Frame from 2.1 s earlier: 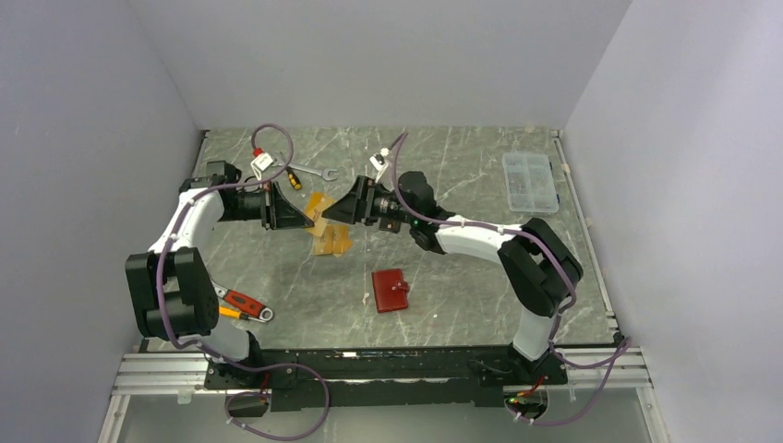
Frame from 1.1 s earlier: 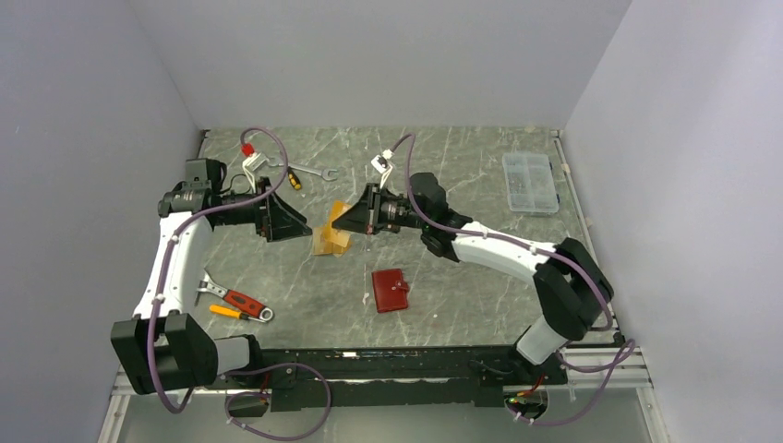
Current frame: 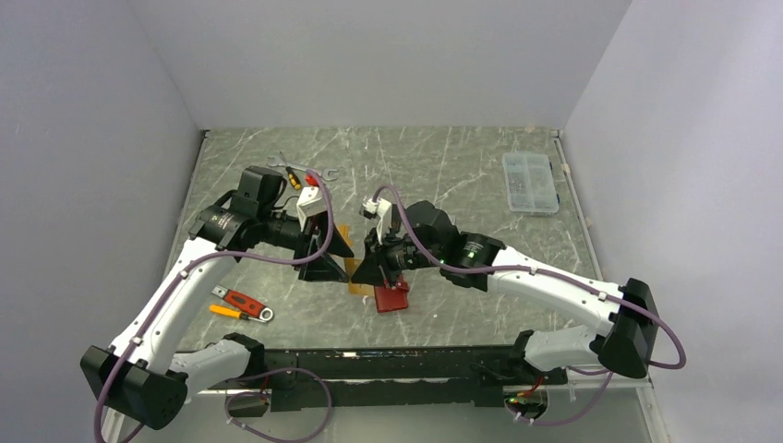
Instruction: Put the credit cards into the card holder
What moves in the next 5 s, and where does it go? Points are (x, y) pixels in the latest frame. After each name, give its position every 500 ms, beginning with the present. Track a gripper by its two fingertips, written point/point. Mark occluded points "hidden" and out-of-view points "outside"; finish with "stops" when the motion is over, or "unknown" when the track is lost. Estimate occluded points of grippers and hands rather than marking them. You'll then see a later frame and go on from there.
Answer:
orange credit card: (358, 277) (357, 279) (363, 275) (373, 258) (375, 251) (363, 255) (361, 260) (363, 259) (363, 256) stops
robot's left gripper: (353, 256)/(348, 277) (351, 261)/(350, 266) (352, 256)/(352, 256) (353, 252)/(353, 252) (349, 244)/(349, 274) (349, 244)/(348, 265) (347, 256)/(347, 256) (346, 255)/(346, 255) (346, 256)/(346, 256) (341, 252)/(341, 252) (340, 252)/(340, 252)
robot's right gripper: (352, 278)/(352, 278) (350, 281)/(351, 280) (356, 274)/(356, 273) (366, 262)/(366, 262) (365, 252)/(365, 252) (353, 260)/(353, 260) (351, 261)/(351, 261) (355, 258)/(355, 258) (358, 257)/(358, 257) (371, 248)/(372, 247) (366, 251)/(366, 251)

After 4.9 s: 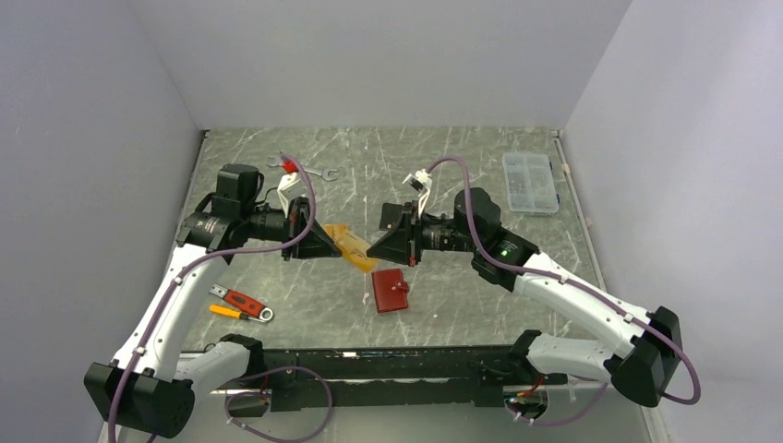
orange credit card: (358, 252) (355, 253) (357, 253) (380, 272) hidden hidden hidden hidden hidden (428, 295) (428, 294)
robot's left gripper: (341, 252)/(341, 252) (338, 251)/(338, 251) (340, 253)/(340, 253) (341, 241)/(344, 261) (346, 260)/(352, 282) (343, 263)/(349, 286) (341, 266)/(346, 290) (353, 273)/(357, 306) (385, 285)/(387, 320) (398, 280)/(401, 315) (403, 266)/(407, 301)
robot's right gripper: (367, 252)/(367, 251) (361, 253)/(361, 252) (354, 256)/(354, 256) (388, 255)/(388, 255) (401, 293)/(402, 293) (407, 284)/(408, 284) (423, 290)/(424, 290) (424, 286)/(424, 286) (431, 288)/(431, 288) stops

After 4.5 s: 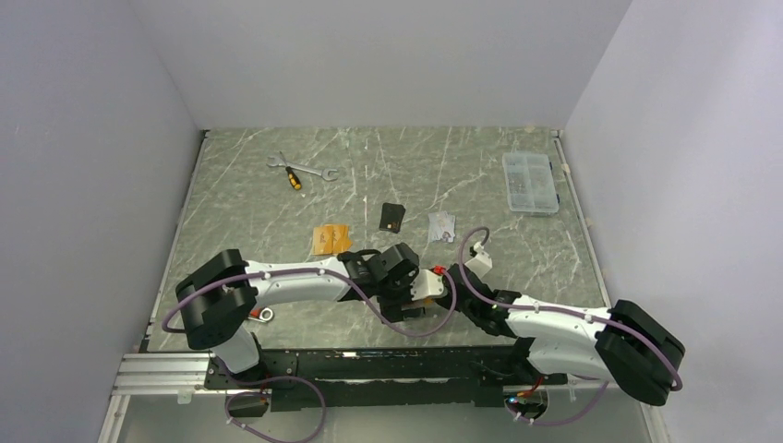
red card holder: (395, 290) hidden hidden hidden hidden (401, 277) (400, 267) stops
robot's left gripper: (400, 280)/(403, 315) (402, 264)/(406, 299) (384, 253)/(391, 288) (394, 268)/(398, 304) (393, 267)/(397, 301) (382, 256)/(391, 287) (368, 243)/(382, 270) (366, 240)/(383, 260) (372, 239)/(388, 255) (398, 262)/(411, 290) (389, 246)/(402, 276)

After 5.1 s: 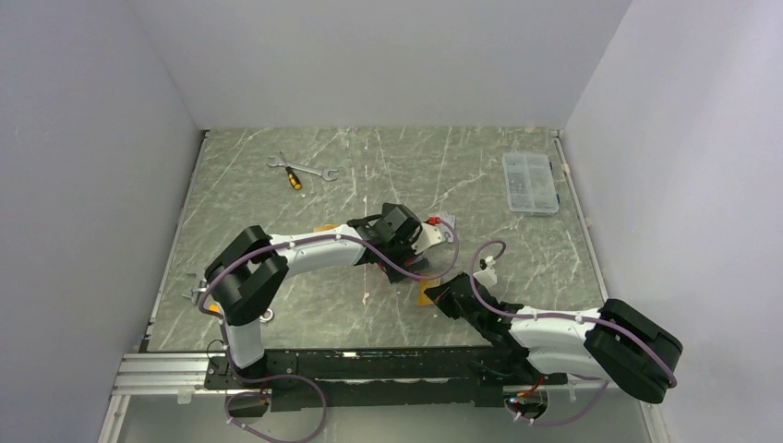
orange credit card: (429, 290) (429, 290) (429, 290) (429, 290) (429, 290) (429, 290) (429, 290) (432, 296) (440, 297) (433, 287) (394, 286)
red card holder: (403, 262) (405, 261) (409, 258) (415, 255) (416, 251) (415, 244) (415, 245) (412, 249) (396, 281) (390, 290) (388, 291)
robot's left gripper: (389, 242)/(402, 272) (389, 240)/(401, 270) (388, 239)/(400, 270) (389, 227)/(402, 257) (395, 219)/(408, 249) (392, 208)/(405, 231) (395, 220)/(406, 238) (404, 239)/(404, 239) (382, 279)/(382, 279) (375, 281)/(375, 281) (365, 284)/(373, 287)
robot's right gripper: (429, 293)/(429, 293) (429, 293)/(429, 294) (429, 294)/(430, 294) (428, 294)/(429, 294) (428, 294)/(429, 294) (428, 294)/(429, 294) (428, 294)/(428, 294) (431, 298)/(431, 298) (440, 300)/(440, 300) (430, 286)/(430, 286) (391, 289)/(391, 289)

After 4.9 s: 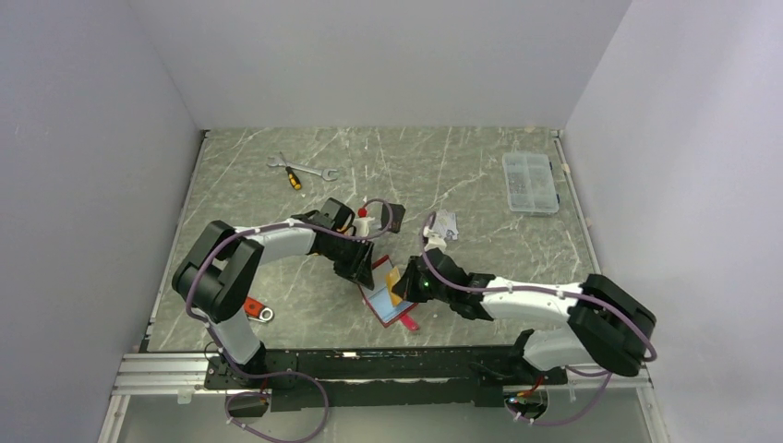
orange credit card: (395, 285) (385, 291) (389, 293) (400, 306) (402, 310) (401, 310) (398, 308) (397, 306) (396, 302) (387, 296) (372, 289)
red card holder: (389, 291) (376, 289) (372, 289) (371, 287) stops
robot's left gripper: (366, 285)/(373, 287) (353, 272)/(364, 274) (358, 275)/(360, 275) (354, 273)/(354, 273) (354, 273)/(354, 273) (354, 273)/(354, 273) (354, 273)/(354, 273) (354, 273)/(354, 273) (354, 272)/(354, 272) (352, 272)/(356, 272) (350, 269)/(359, 269)
robot's right gripper: (394, 288)/(394, 288) (383, 294)/(383, 294) (386, 297)/(387, 297) (400, 306)/(400, 306) (401, 311)/(401, 311) (400, 310)/(400, 310) (397, 310)/(398, 310) (394, 307)/(394, 307) (395, 306)/(396, 306) (384, 294)/(385, 294) (371, 292)/(371, 292)

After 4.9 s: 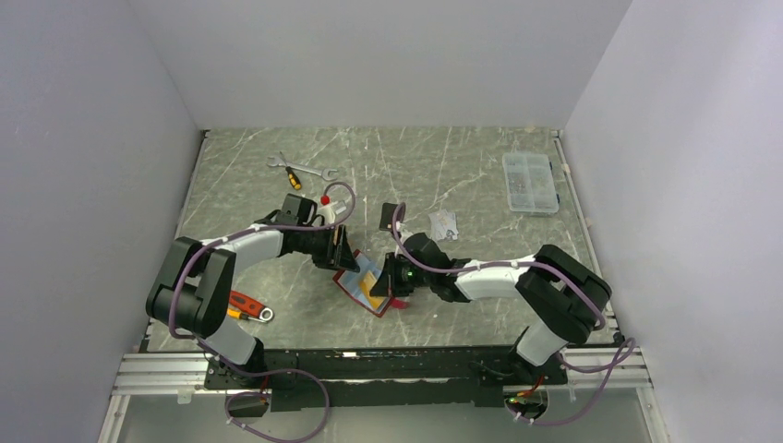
orange credit card: (372, 289) (373, 293) (378, 294) (385, 295) (391, 297) (396, 300) (381, 300) (371, 285) (376, 285) (382, 289) (391, 285)
red card holder: (366, 284) (367, 283) (368, 285) (371, 286) (371, 281) (372, 277) (370, 282) (368, 283) (370, 284) (373, 284) (381, 280)
robot's left gripper: (350, 269)/(359, 269) (347, 262)/(356, 261) (351, 265)/(351, 265) (351, 269)/(351, 269) (345, 270)/(345, 270) (347, 267)/(347, 267) (349, 269)/(349, 269) (346, 271)/(349, 270) (345, 254)/(360, 262) (352, 258)/(349, 291) (358, 269)/(343, 299)
robot's right gripper: (371, 292)/(371, 292) (370, 292)/(370, 292) (377, 298)/(377, 298) (377, 293)/(377, 293) (373, 316)/(373, 316) (397, 300)/(397, 300) (379, 297)/(379, 296) (372, 286)/(372, 286) (377, 289)/(378, 289) (383, 289)/(383, 289) (389, 289)/(390, 289)

